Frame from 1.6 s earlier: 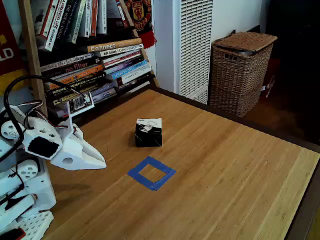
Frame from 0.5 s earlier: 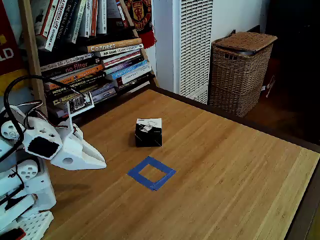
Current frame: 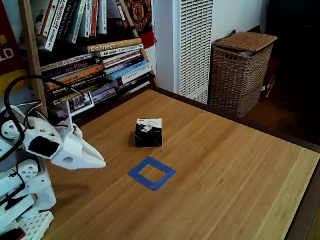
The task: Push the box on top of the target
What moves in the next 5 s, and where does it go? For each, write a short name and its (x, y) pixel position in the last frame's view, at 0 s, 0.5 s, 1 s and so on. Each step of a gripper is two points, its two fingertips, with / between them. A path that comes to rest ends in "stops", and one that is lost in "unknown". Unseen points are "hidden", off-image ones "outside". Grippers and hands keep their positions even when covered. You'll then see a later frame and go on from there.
gripper: (105, 162)/(106, 163) (102, 159)/(103, 159) (99, 136)/(99, 137) (104, 107)/(104, 107) (133, 96)/(133, 96) (146, 99)/(146, 99) (155, 103)/(155, 103) (161, 106)/(161, 106) (163, 113)/(163, 113) (164, 121)/(164, 121) (168, 121)/(168, 121)

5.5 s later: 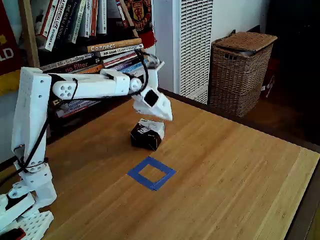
black and white box: (147, 134) (146, 137) (144, 140) (142, 143) (140, 145) (138, 148) (136, 150) (133, 153) stops
gripper: (169, 120)/(169, 120) (166, 121)/(166, 121) (160, 128)/(160, 128) (163, 132)/(163, 132) (163, 137)/(163, 137) (161, 141)/(161, 141) (159, 142)/(159, 142) (156, 147)/(156, 147) (159, 142)/(159, 142) (146, 133)/(146, 133) (129, 133)/(129, 133)

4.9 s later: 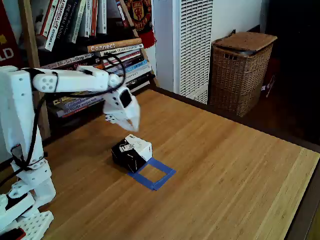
black and white box: (132, 154) (132, 154) (132, 154) (134, 154) (135, 154) (136, 155) (139, 158) (141, 160) (143, 162) (147, 164) (150, 167)
gripper: (132, 133)/(132, 133) (118, 145)/(118, 145) (119, 146)/(119, 146) (128, 141)/(129, 141) (119, 149)/(119, 149) (121, 153)/(121, 153) (124, 156)/(124, 156) (121, 157)/(121, 157) (124, 160)/(125, 160) (128, 163)/(128, 162) (132, 164)/(132, 163)

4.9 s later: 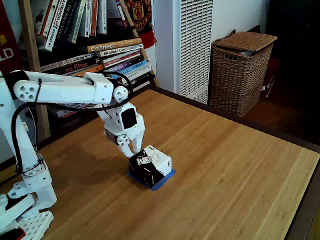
gripper: (131, 164)/(131, 164) (126, 165)/(126, 165) (124, 130)/(124, 130) (129, 123)/(129, 123) (115, 140)/(115, 140) (105, 142)/(105, 142) (107, 152)/(107, 152) (108, 152)/(108, 153) (109, 152)/(109, 152) (110, 153)/(111, 153) (101, 154)/(101, 154)

